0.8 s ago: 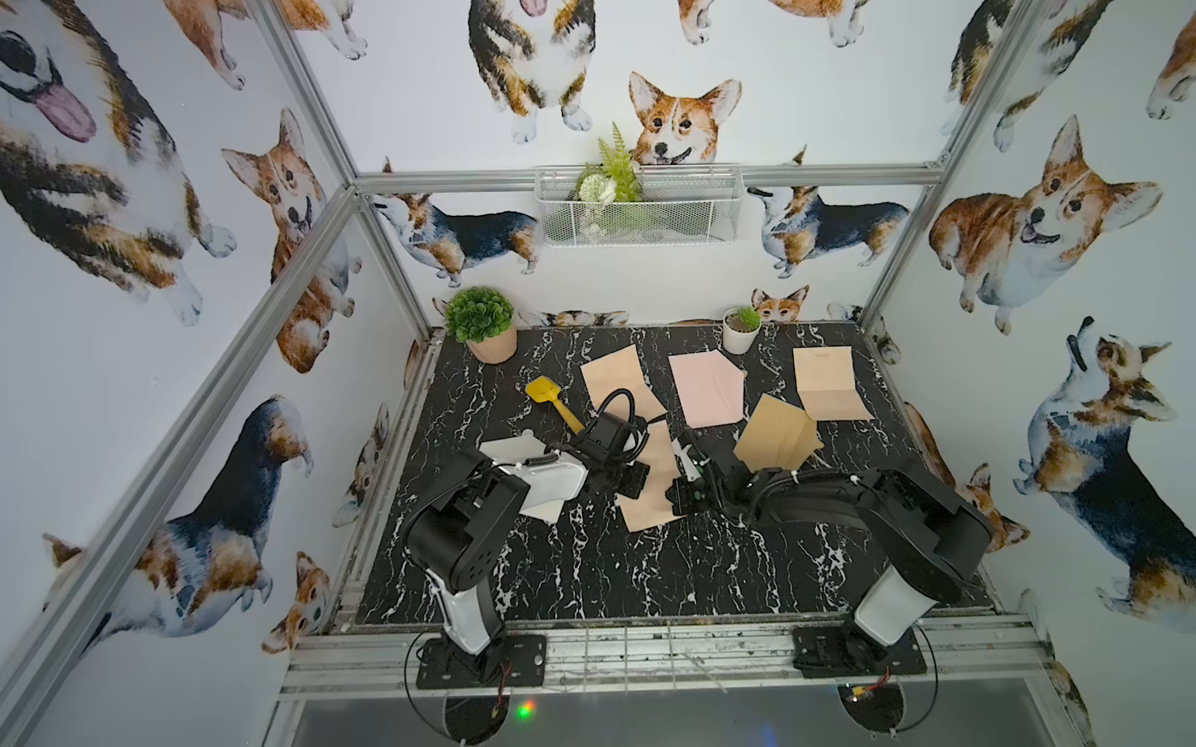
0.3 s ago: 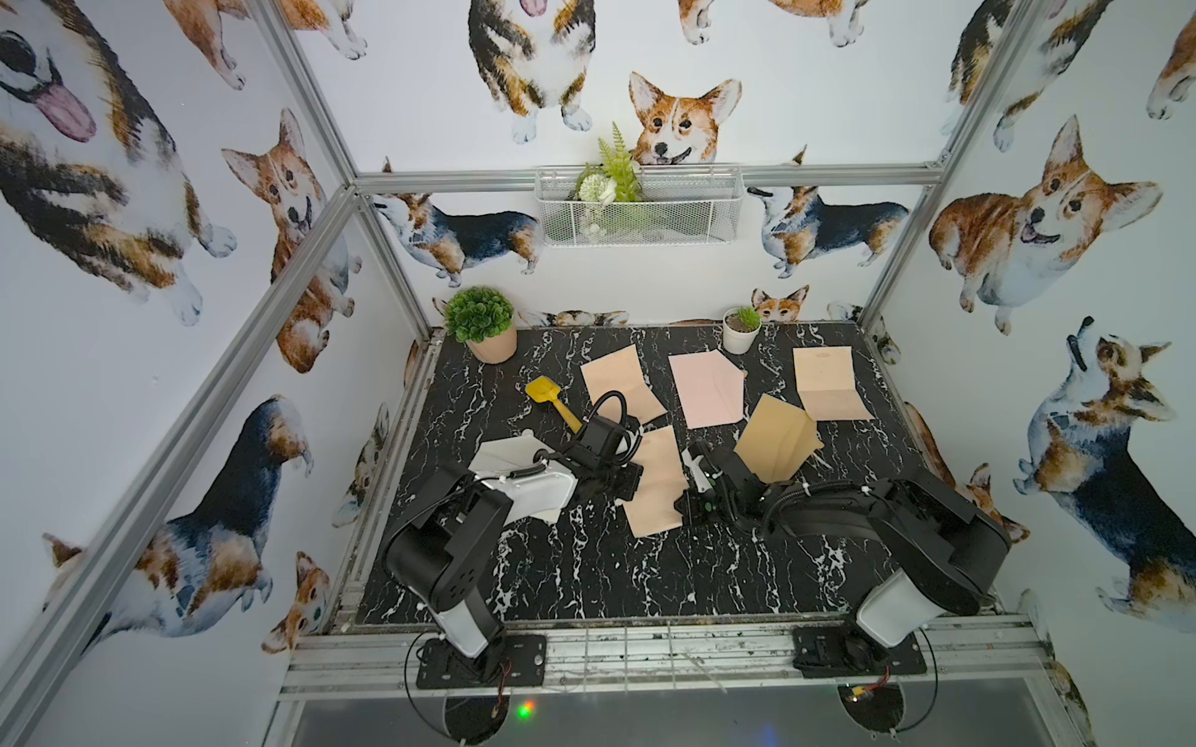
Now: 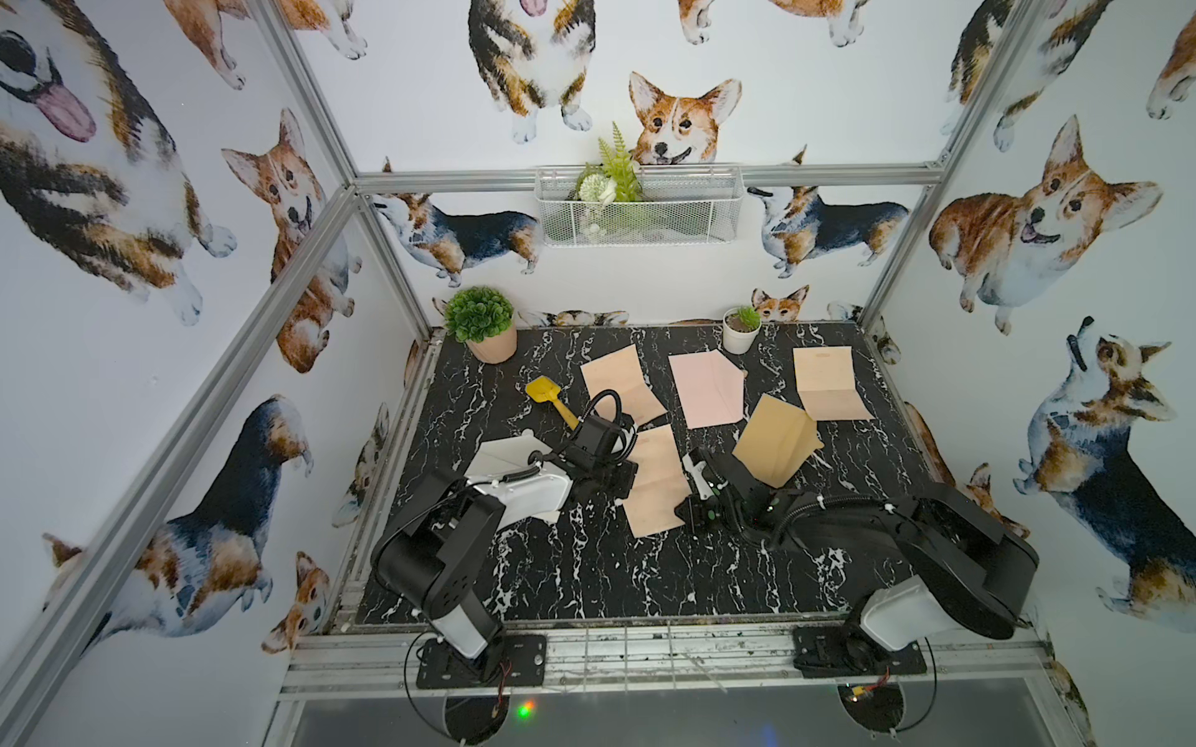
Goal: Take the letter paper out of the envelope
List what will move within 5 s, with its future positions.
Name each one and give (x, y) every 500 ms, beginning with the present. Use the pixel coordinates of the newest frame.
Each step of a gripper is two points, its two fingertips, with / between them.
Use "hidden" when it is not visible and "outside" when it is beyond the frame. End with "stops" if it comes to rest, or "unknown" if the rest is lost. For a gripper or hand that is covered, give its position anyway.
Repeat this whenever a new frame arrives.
robot's left gripper: (631, 472)/(631, 472) (639, 472)/(639, 472) (637, 471)/(638, 471) (636, 470)/(636, 470) (634, 470)/(634, 470) (633, 471)/(633, 471) (632, 471)/(633, 471) (630, 473)/(630, 473) (626, 474)/(626, 474) (620, 468)/(620, 468) (586, 449)/(604, 454)
robot's right gripper: (677, 511)/(678, 511) (682, 521)/(682, 521) (678, 521)/(678, 521) (677, 523)/(677, 523) (674, 524)/(674, 524) (673, 526)/(673, 526) (680, 533)/(680, 533) (683, 535)/(683, 535) stops

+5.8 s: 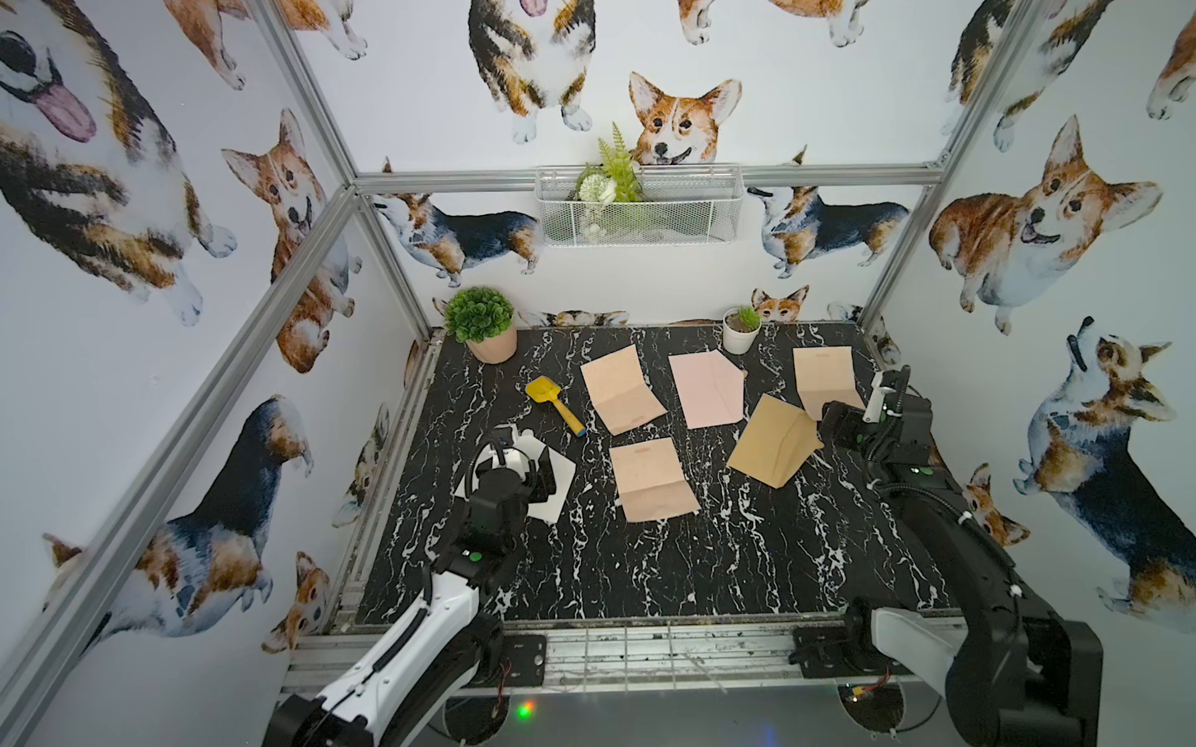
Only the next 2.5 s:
robot's left gripper: (507, 451)/(546, 448) (485, 452)/(533, 444) (460, 459)/(508, 450) (474, 440)/(519, 433) (481, 431)/(526, 427) (482, 431)/(527, 427)
robot's right gripper: (825, 404)/(868, 418) (793, 446)/(835, 450) (796, 433)/(840, 437) stops

